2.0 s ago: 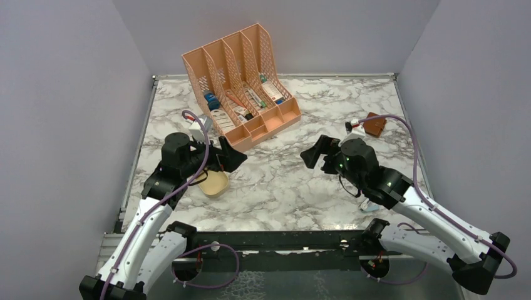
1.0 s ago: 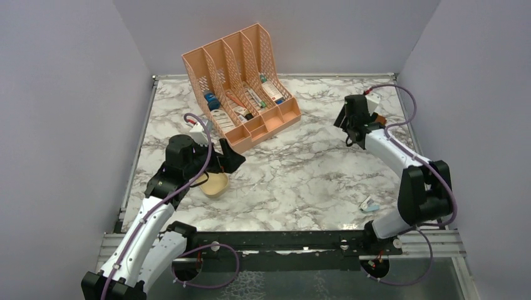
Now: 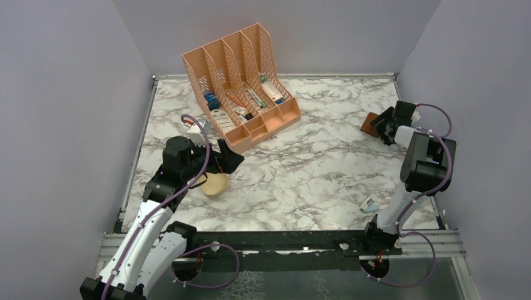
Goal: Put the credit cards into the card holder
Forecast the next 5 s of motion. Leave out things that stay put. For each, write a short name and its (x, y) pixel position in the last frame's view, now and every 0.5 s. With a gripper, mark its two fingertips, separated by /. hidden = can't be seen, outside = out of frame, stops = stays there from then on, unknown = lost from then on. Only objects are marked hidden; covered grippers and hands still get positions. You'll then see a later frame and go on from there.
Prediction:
brown leather card holder: (373, 124) (372, 124) (371, 124) (347, 136) (323, 148) (312, 162) (304, 177) (298, 180) (295, 181) (292, 181) (290, 179)
robot's left gripper: (224, 154)/(243, 157) (223, 154)/(242, 156) (223, 153)/(242, 156) (224, 155)/(243, 158) (229, 157)/(246, 160) (224, 153)/(242, 157) (224, 154)/(243, 158) (226, 155)/(242, 158) (258, 174)/(259, 174) (272, 171)/(272, 171) (277, 181)/(277, 181)
robot's right gripper: (372, 125)/(382, 137) (373, 129)/(378, 135) (373, 132)/(374, 133) (369, 132)/(370, 133) (337, 133)/(338, 134) (315, 161)/(317, 161) (303, 177)/(319, 177) (302, 182)/(317, 180) (295, 186)/(308, 186) (297, 185)/(311, 190) (295, 181)/(307, 187)

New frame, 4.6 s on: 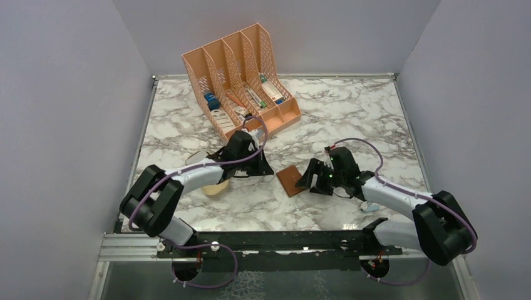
brown leather card holder: (291, 181) (290, 179) (290, 177) (292, 177) (293, 177) (294, 175) (295, 172) (302, 161) (312, 168) (319, 178) (310, 181)
robot's left gripper: (273, 172)/(273, 172) (277, 182)/(277, 182) (283, 184)/(283, 184) (287, 185)/(287, 185) (286, 175)/(286, 175) (283, 177)/(283, 177) (283, 177)/(283, 177) (277, 174)/(280, 174) (246, 154)/(266, 153) (222, 153)/(244, 151) (224, 158)/(245, 156)
robot's right gripper: (296, 185)/(310, 190) (294, 180)/(307, 186) (293, 179)/(298, 181) (291, 183)/(295, 182) (297, 175)/(310, 176) (295, 178)/(309, 181) (294, 182)/(300, 184) (302, 171)/(304, 171) (327, 170)/(329, 170) (313, 187)/(318, 186) (292, 188)/(303, 185)

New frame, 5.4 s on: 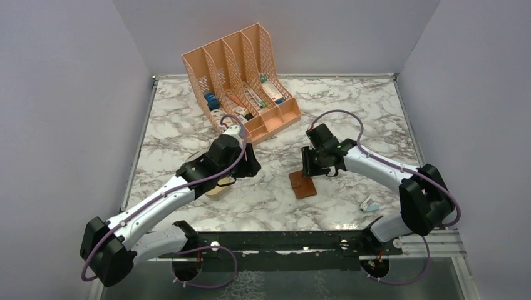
brown leather card holder: (303, 184) (300, 186) (291, 191) (291, 190) (290, 189) (289, 189) (289, 189) (286, 187) stops
robot's left gripper: (248, 166)/(260, 166) (273, 177)/(281, 178) (283, 181)/(290, 182) (279, 188)/(290, 190) (280, 189)/(289, 191) (285, 188)/(286, 188) (279, 184)/(279, 184) (273, 182)/(273, 182) (277, 176)/(277, 176) (278, 176)/(278, 176) (274, 182)/(274, 182)
robot's right gripper: (303, 175)/(311, 175) (302, 180)/(310, 180) (300, 185)/(301, 186) (297, 183)/(298, 183) (296, 184)/(297, 184) (295, 184)/(296, 184) (298, 185)/(299, 185) (297, 183)/(305, 183) (287, 189)/(297, 189) (283, 189)/(293, 190) (292, 186)/(296, 186)

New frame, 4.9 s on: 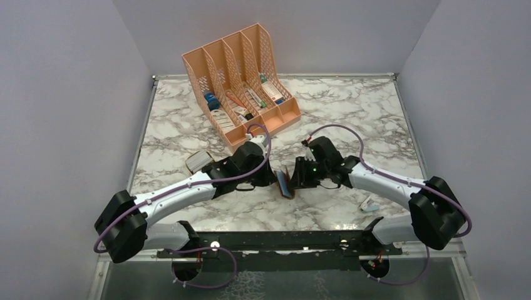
robot's left gripper: (276, 179)/(276, 179) (267, 186)/(267, 186) (270, 184)/(270, 184) (272, 182)/(272, 182) (271, 182)/(271, 182) (271, 182)/(271, 182) (270, 181)/(270, 181) (268, 183)/(268, 183) stops
robot's right gripper: (289, 187)/(294, 187) (304, 190)/(309, 190) (298, 180)/(307, 180) (282, 183)/(289, 182) (281, 187)/(290, 187) (279, 188)/(289, 188) (282, 189)/(290, 189) (285, 185)/(296, 185) (296, 185)/(309, 184) (301, 178)/(313, 177) (303, 184)/(311, 183)

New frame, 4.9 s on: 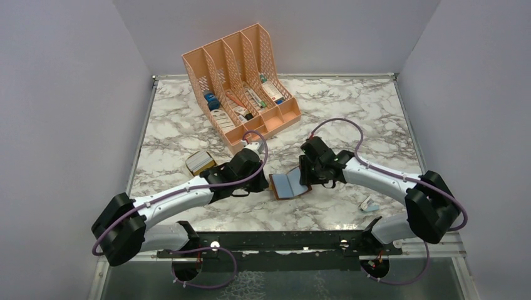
brown leather card holder: (290, 184) (291, 187) (293, 189) (295, 189) (293, 189) (290, 190) stops
robot's left gripper: (267, 184)/(267, 184) (261, 194)/(261, 194) (261, 190)/(266, 191) (285, 178)/(290, 178) (284, 185)/(286, 185) (279, 187)/(281, 187) (285, 187)/(287, 187) (282, 184)/(284, 184) (276, 185)/(279, 185) (284, 183)/(287, 183) (294, 180)/(297, 180)
robot's right gripper: (301, 182)/(312, 181) (307, 188)/(310, 189) (306, 190)/(312, 190) (305, 191)/(311, 192) (305, 192)/(312, 192) (304, 187)/(314, 187) (295, 179)/(305, 179) (283, 191)/(293, 191) (289, 189)/(298, 189) (289, 186)/(298, 185) (285, 189)/(293, 187)

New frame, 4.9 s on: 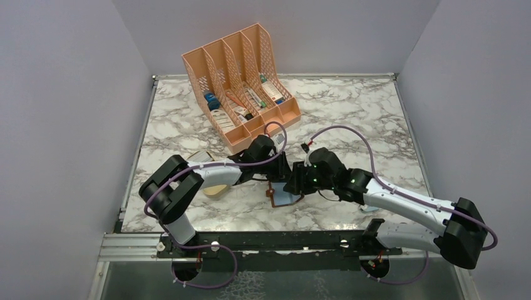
beige oval tray: (207, 174) (207, 174) (207, 174) (207, 174) (207, 174) (207, 174) (207, 173) (206, 172) (204, 169) (203, 165) (204, 164)
robot's left gripper: (294, 180)/(296, 180) (287, 169)/(293, 168) (228, 139)/(240, 143) (208, 150)/(223, 161) (198, 150)/(212, 162) (200, 155)/(211, 165) (200, 159)/(208, 167) (199, 158)/(205, 164) (199, 157)/(203, 160) (205, 157)/(205, 157) (216, 143)/(216, 143)

